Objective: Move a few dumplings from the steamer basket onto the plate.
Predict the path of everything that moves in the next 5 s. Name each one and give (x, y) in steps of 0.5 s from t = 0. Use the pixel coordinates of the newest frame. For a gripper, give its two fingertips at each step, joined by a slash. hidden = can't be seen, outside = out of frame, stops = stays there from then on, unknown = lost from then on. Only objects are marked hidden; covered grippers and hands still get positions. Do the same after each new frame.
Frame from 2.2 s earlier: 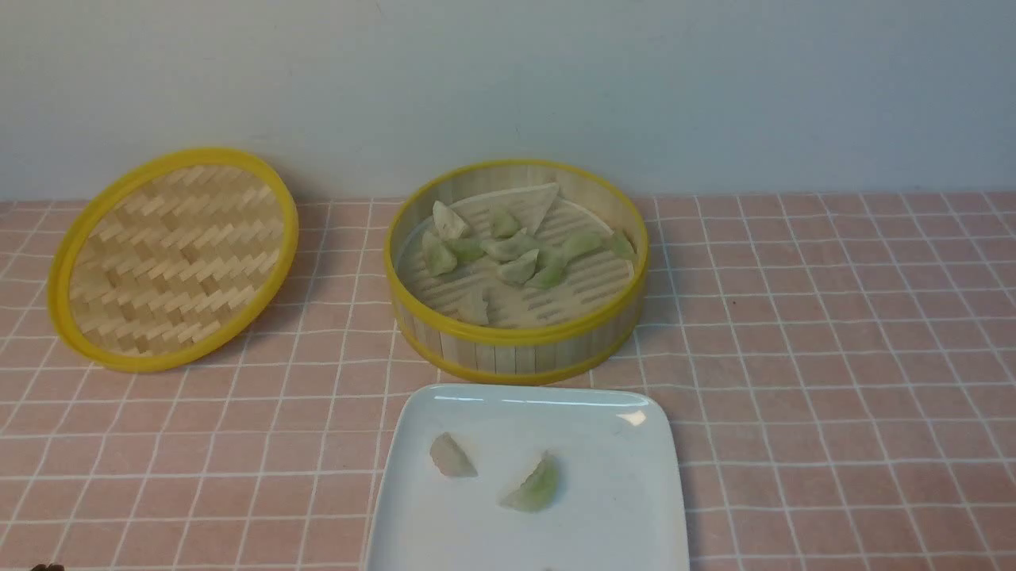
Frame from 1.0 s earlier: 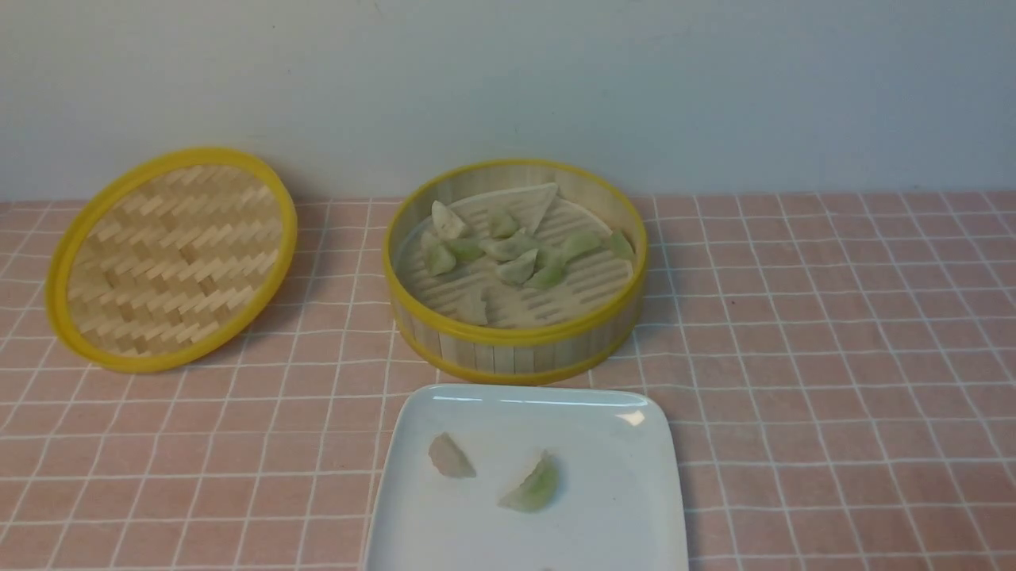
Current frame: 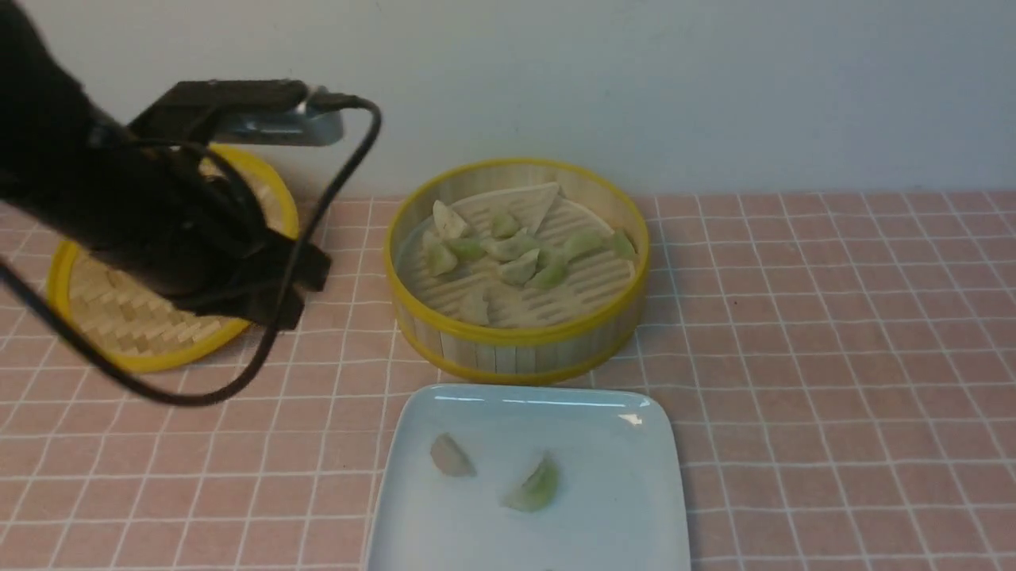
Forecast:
pale pinkish dumpling: (475, 308) (475, 308) (475, 308) (475, 254) (489, 365) (494, 432) stops
green dumpling: (549, 271) (549, 271) (549, 271) (549, 271) (549, 271) (549, 271) (549, 271) (549, 271) (547, 270) (549, 253) (583, 242)
robot's left gripper: (286, 320)/(286, 320) (455, 251)/(460, 253) (460, 297)/(505, 310) (477, 246)/(497, 251) (481, 335)/(506, 342) (491, 435)/(533, 454) (452, 294)/(454, 295) (263, 344)/(263, 344) (145, 358)/(145, 358) stops
robot's right gripper: outside outside (1011, 299)/(1012, 299) (1012, 312)/(1013, 312) (1009, 323)/(1009, 322) (997, 300)/(998, 299) (767, 185)/(769, 185) (576, 235)/(609, 224) (511, 277)/(552, 263) (528, 281)/(557, 270) (551, 161)/(582, 148)

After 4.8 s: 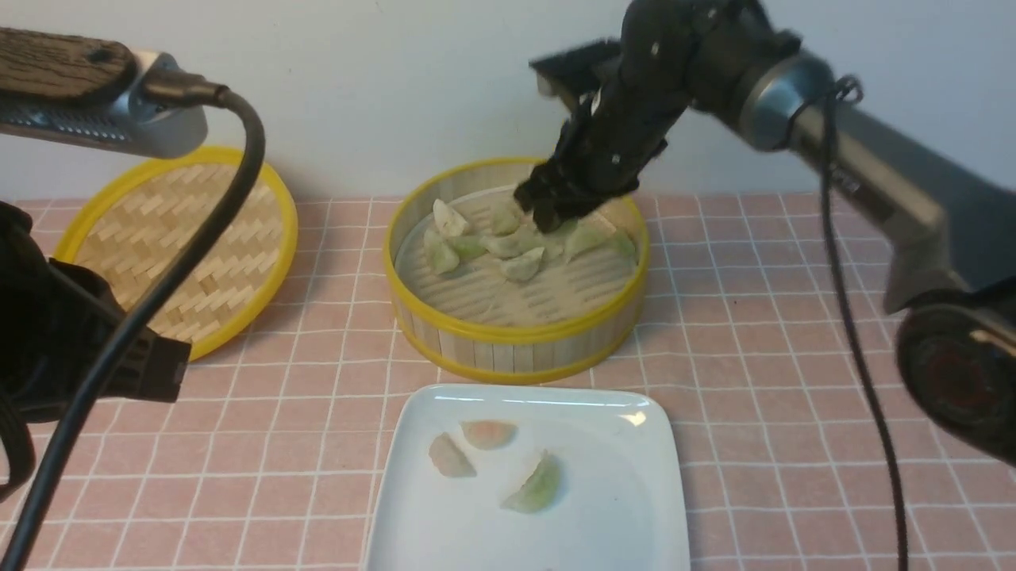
green dumpling: (557, 232) (622, 257) (600, 459) (600, 517) stops
robot's left gripper: (142, 357)/(142, 357) (142, 357)/(142, 357) (142, 357)/(142, 357) (142, 357)/(142, 357) (170, 313)/(170, 313) (176, 320)/(176, 320) (74, 375)/(74, 375) (9, 390)/(9, 390) (29, 530)/(29, 530) outside outside
robot's right gripper: (544, 220)/(573, 208) (606, 253)/(639, 240) (587, 486)/(618, 471) (632, 428)/(680, 405) outside outside stops

